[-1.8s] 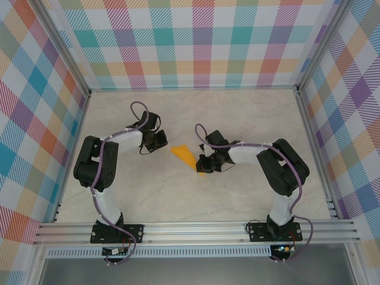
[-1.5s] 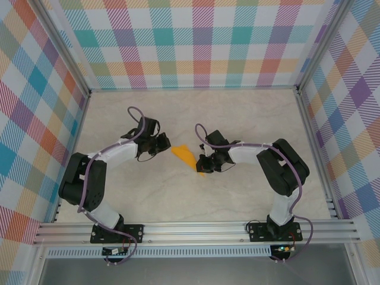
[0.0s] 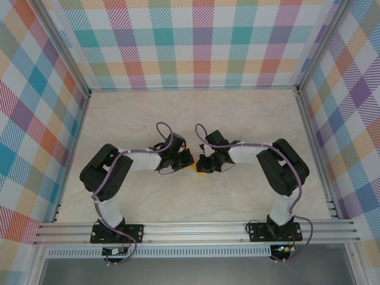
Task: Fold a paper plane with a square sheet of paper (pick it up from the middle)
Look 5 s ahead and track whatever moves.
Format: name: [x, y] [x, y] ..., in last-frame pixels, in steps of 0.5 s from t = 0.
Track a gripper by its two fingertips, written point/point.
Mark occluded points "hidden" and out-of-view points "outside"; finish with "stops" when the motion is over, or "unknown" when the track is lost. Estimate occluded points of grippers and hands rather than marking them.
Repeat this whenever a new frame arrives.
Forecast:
robot's left gripper: [191, 161]/[191, 161] [181, 157]/[181, 157] [169, 151]/[169, 151] [165, 142]/[166, 142] [179, 157]/[180, 157] stops
robot's right gripper: [198, 172]/[198, 172] [197, 172]/[197, 172] [197, 172]/[197, 172] [197, 172]/[197, 172] [197, 172]/[197, 172] [196, 171]/[196, 171] [186, 165]/[186, 165] [185, 163]/[185, 163] [185, 163]/[185, 163] [195, 169]/[195, 169] [202, 176]/[202, 176]

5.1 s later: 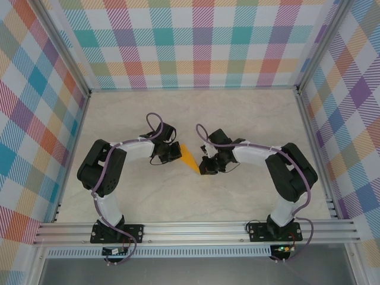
orange paper plane: [185, 157] [185, 157] [185, 157] [185, 157] [185, 157] [185, 157] [185, 157] [185, 157] [185, 157] [191, 147] [200, 155]
robot's left gripper: [178, 157]/[179, 156] [178, 157]/[179, 156] [179, 157]/[179, 157] [178, 157]/[179, 157] [174, 156]/[178, 154] [179, 149]/[192, 148] [180, 155]/[190, 155] [178, 154]/[186, 153] [181, 157]/[184, 156] [183, 144]/[183, 144] [199, 149]/[199, 149]
robot's right gripper: [200, 174]/[200, 174] [188, 166]/[188, 166] [191, 170]/[191, 170] [203, 180]/[203, 180] [210, 162]/[220, 162] [221, 161]/[241, 162] [226, 159]/[246, 162] [226, 161]/[246, 164] [226, 161]/[247, 165] [228, 158]/[248, 162] [223, 152]/[240, 156]

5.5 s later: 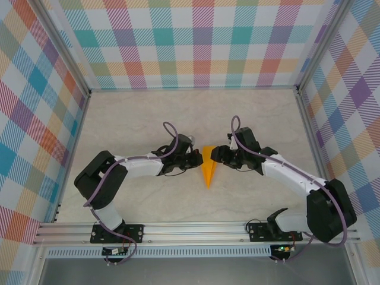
orange paper plane: [208, 163] [206, 164] [206, 165] [206, 166] [205, 166] [202, 166] stops
robot's left gripper: [202, 160]/[202, 160] [200, 162]/[200, 162] [200, 162]/[200, 162] [200, 162]/[200, 162] [196, 164]/[197, 164] [191, 166]/[193, 165] [192, 166]/[192, 166] [190, 165]/[194, 163] [178, 167]/[187, 163] [155, 169]/[170, 162] [150, 172]/[165, 164]
robot's right gripper: [211, 157]/[220, 160] [207, 161]/[215, 164] [204, 158]/[211, 161] [205, 161]/[214, 164] [207, 165]/[215, 169] [207, 167]/[216, 170] [203, 164]/[213, 167] [203, 162]/[215, 165] [202, 167]/[213, 169] [201, 166]/[209, 166] [204, 162]/[204, 162]

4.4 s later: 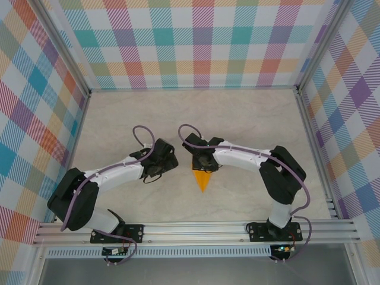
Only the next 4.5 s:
orange paper plane: [202, 167] [203, 165] [202, 146] [201, 137] stops
robot's left gripper: [158, 168]/[172, 162] [150, 171]/[166, 164] [146, 172]/[164, 164] [145, 172]/[164, 164] [143, 173]/[163, 165] [121, 150]/[142, 142] [107, 154]/[129, 148] [115, 145]/[135, 142] [119, 145]/[139, 142] [120, 143]/[140, 140]
robot's right gripper: [199, 165]/[208, 165] [203, 164]/[205, 164] [204, 145]/[204, 145] [202, 136]/[202, 136] [195, 133]/[207, 134] [237, 123]/[259, 129] [262, 144]/[283, 151] [255, 141]/[276, 144] [254, 136]/[274, 137] [254, 136]/[274, 137]

